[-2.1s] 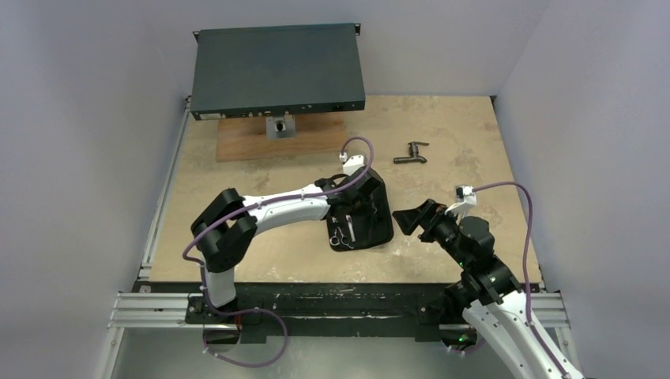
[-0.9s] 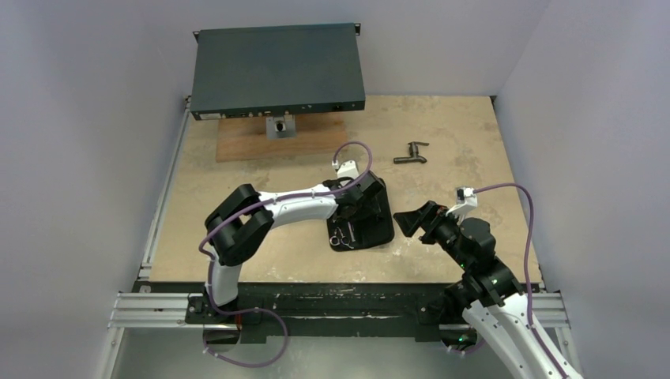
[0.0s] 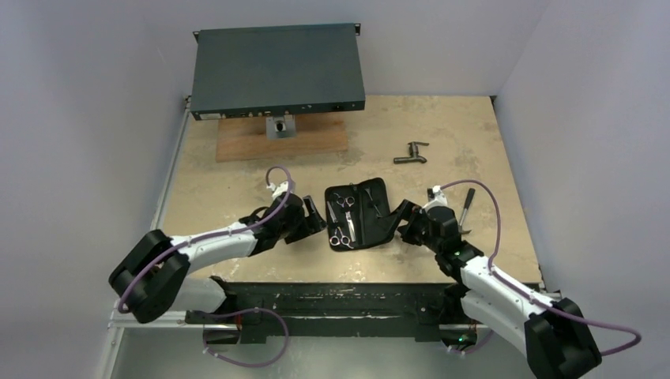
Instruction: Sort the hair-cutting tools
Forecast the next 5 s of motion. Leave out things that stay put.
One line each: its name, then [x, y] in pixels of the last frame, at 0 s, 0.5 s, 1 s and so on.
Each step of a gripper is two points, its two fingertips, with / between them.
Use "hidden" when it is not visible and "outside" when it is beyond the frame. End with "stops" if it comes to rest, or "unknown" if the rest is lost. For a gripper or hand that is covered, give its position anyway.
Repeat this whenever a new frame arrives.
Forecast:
robot's left gripper: [305, 232]/[325, 224] [331, 221]/[341, 216] [336, 219]/[337, 219] [337, 210]/[338, 210] [348, 212]/[348, 212] [349, 210]/[349, 210] [336, 218]/[337, 218] [338, 228]/[339, 228] [336, 242]/[337, 242] [313, 241]/[336, 238] [305, 212]/[325, 207]
robot's right gripper: [378, 220]/[398, 227] [377, 215]/[394, 221] [379, 215]/[391, 219] [380, 221]/[391, 225] [377, 221]/[389, 225] [382, 220]/[397, 227] [382, 221]/[396, 229] [383, 219]/[390, 222] [369, 207]/[380, 209] [373, 197]/[396, 203] [386, 223]/[404, 232]

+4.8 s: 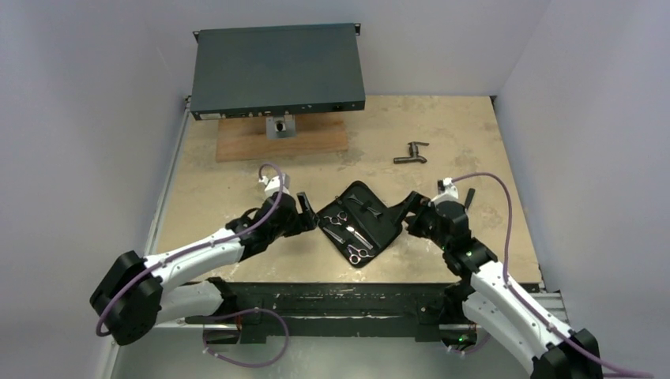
black zippered scissors case: [358, 223] [358, 223] [358, 223] [359, 227] [350, 220] [348, 214] [348, 209] [349, 213] [352, 218] [354, 224] [355, 225]
robot's left gripper: [296, 223]/[318, 218] [315, 203]/[333, 199] [322, 207]/[335, 204] [321, 226]/[330, 225] [309, 250]/[321, 247] [288, 235]/[307, 230] [304, 206]/[321, 202] [311, 208]/[324, 205] [328, 234]/[336, 233] [325, 255]/[340, 255] [283, 225]/[309, 223]
robot's right gripper: [385, 210]/[405, 217] [382, 236]/[399, 246] [374, 225]/[391, 233] [365, 210]/[384, 217] [351, 191]/[373, 196] [366, 182]/[390, 188] [380, 221]/[399, 228] [372, 215]/[392, 222] [374, 209]/[395, 215] [358, 195]/[380, 199] [371, 189]/[393, 193]

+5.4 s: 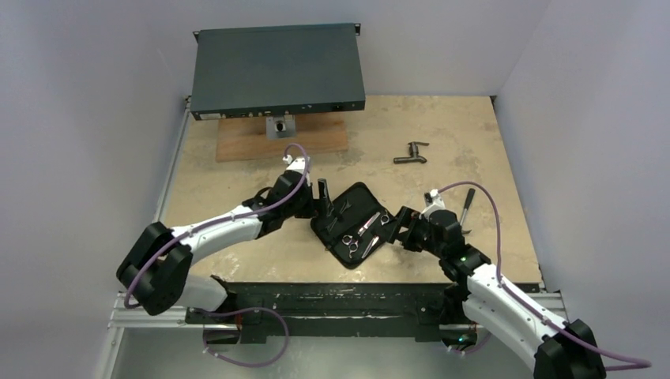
black zippered scissors case: [355, 225] [354, 226] [352, 229] [357, 232] [365, 233] [369, 234] [367, 235] [366, 235] [367, 235] [367, 236] [364, 242]
robot's left gripper: [306, 205]/[331, 206] [318, 215]/[328, 216] [320, 242]/[323, 242] [340, 234]/[347, 237] [361, 240]/[369, 245] [373, 246]/[380, 251] [371, 249]/[379, 255] [340, 238]/[358, 245] [342, 242]/[358, 245] [355, 242]/[365, 245] [355, 243]/[364, 245]
robot's right gripper: [376, 229]/[395, 235] [372, 230]/[391, 238] [364, 218]/[384, 225] [362, 217]/[381, 223] [372, 223]/[391, 233] [372, 220]/[390, 232] [371, 218]/[384, 226] [371, 219]/[384, 226] [369, 220]/[384, 228] [368, 223]/[381, 229] [377, 226]/[378, 227]

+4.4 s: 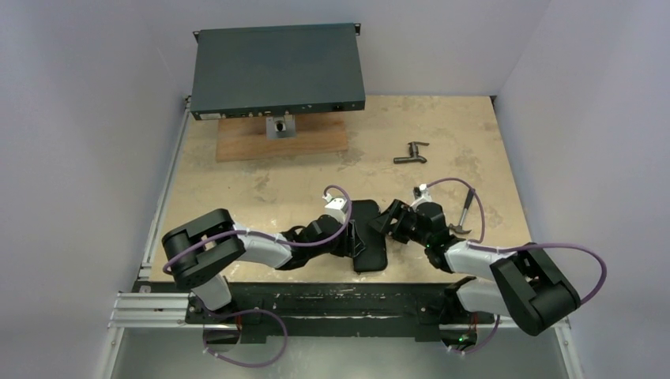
black zippered scissors case: [367, 236] [364, 241] [361, 247] [358, 250] [357, 251] [356, 251] [349, 252] [337, 236] [340, 233] stops
robot's left gripper: [355, 242]/[365, 245] [355, 243]/[364, 245] [342, 244]/[357, 247] [337, 241]/[352, 242] [340, 248]/[355, 249] [347, 251]/[358, 252] [348, 252]/[351, 252] [333, 237]/[336, 239] stops
robot's right gripper: [367, 223]/[381, 229] [377, 226]/[378, 227] [373, 235]/[374, 235] [373, 243]/[374, 244] [370, 243]/[371, 243] [369, 242]/[370, 243] [367, 237]/[375, 241] [360, 229]/[373, 227] [361, 232]/[361, 218] [360, 227]/[365, 210] [358, 224]/[360, 207]

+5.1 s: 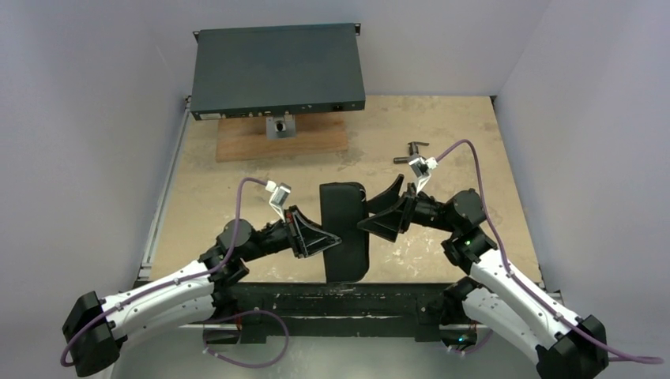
black zippered scissors case: [344, 232] [351, 232] [352, 228] [350, 227] [343, 226] [334, 208] [337, 192] [339, 186] [341, 183] [341, 181] [334, 178]
robot's left gripper: [339, 235]/[340, 238] [345, 233]/[346, 236] [343, 226]/[348, 235] [352, 238]/[351, 247] [350, 242]/[350, 246] [342, 224]/[343, 226] [348, 204]/[350, 206] [348, 201]/[353, 207] [337, 212]/[340, 218] [342, 217]/[344, 220] [339, 218]/[340, 220]
robot's right gripper: [358, 223]/[359, 206] [347, 230]/[347, 219] [348, 220]/[347, 218] [344, 219]/[343, 217] [349, 224]/[345, 217] [350, 231]/[348, 223] [344, 227]/[343, 224] [343, 228]/[342, 225] [348, 219]/[346, 217] [347, 218]/[346, 215] [352, 218]/[351, 207]

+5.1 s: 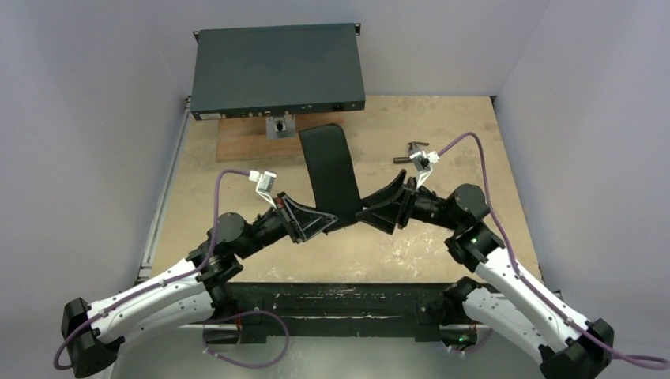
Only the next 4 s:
black zippered scissors case: [331, 177] [313, 159] [304, 146] [305, 144] [306, 144] stops
robot's left gripper: [333, 212]/[335, 214] [319, 180]/[322, 179] stops
robot's right gripper: [356, 214]/[359, 201] [341, 216]/[351, 206] [329, 203]/[337, 197] [323, 197]/[328, 193] [325, 195]/[326, 194] [328, 194]/[330, 192] [334, 193]/[336, 192] [350, 195]/[352, 194] [338, 207]/[346, 200]

